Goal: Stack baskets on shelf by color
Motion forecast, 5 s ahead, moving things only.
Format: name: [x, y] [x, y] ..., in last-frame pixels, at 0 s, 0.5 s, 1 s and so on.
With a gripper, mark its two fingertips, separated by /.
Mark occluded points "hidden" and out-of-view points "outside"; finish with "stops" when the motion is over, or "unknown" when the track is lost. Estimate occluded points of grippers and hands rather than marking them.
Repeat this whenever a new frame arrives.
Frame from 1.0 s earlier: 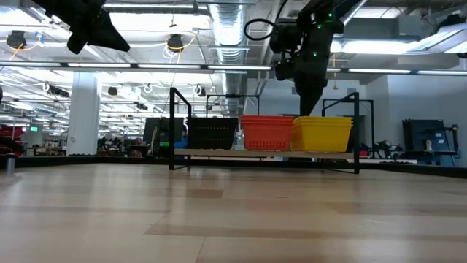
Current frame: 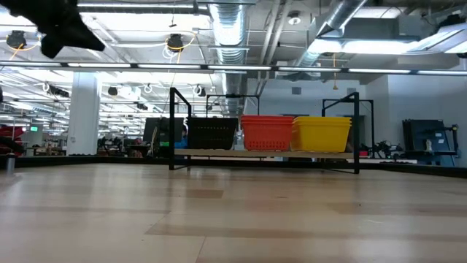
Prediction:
robot's left gripper: [108, 47]/[108, 47] [126, 67]/[126, 67] [127, 73]/[127, 73] [119, 95]/[119, 95] [120, 94]/[120, 94] [131, 66]/[131, 66] [133, 65]/[133, 65] [134, 69]/[134, 69] stops
robot's right gripper: [333, 2]/[333, 2] outside [392, 8]/[392, 9] [378, 73]/[378, 74] [378, 72]/[378, 74] [380, 38]/[378, 40] [377, 49]/[376, 50] [374, 63]/[373, 64] stops

